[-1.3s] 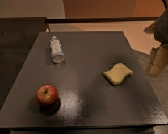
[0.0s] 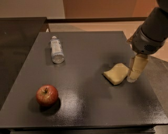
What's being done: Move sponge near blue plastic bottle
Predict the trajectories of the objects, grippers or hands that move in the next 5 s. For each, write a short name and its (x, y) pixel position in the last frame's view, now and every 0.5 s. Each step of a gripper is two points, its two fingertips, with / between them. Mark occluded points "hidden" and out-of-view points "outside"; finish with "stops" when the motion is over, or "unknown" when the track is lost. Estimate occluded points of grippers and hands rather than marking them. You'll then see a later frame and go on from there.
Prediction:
yellow sponge: (118, 74) (118, 74) (118, 74) (118, 74) (118, 73) (117, 71) (114, 65) (106, 58) (97, 51) (88, 48) (81, 48)
robot gripper: (131, 81)/(127, 42) (127, 83)/(122, 46) (124, 85)/(117, 50) (122, 86)/(114, 54) (119, 83)/(113, 61) (116, 78)/(112, 63) (112, 72)/(109, 59) (104, 64)/(101, 52) (95, 57)/(93, 46) (86, 53)/(85, 42) (80, 52)/(79, 42)

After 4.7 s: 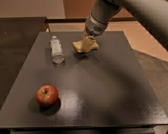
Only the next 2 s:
yellow sponge: (85, 46) (80, 49) (77, 51) (78, 54) (78, 57)
robot gripper: (83, 52)/(82, 41) (78, 53)/(78, 43) (75, 55)/(75, 46) (75, 59)/(75, 45) (75, 62)/(75, 45)

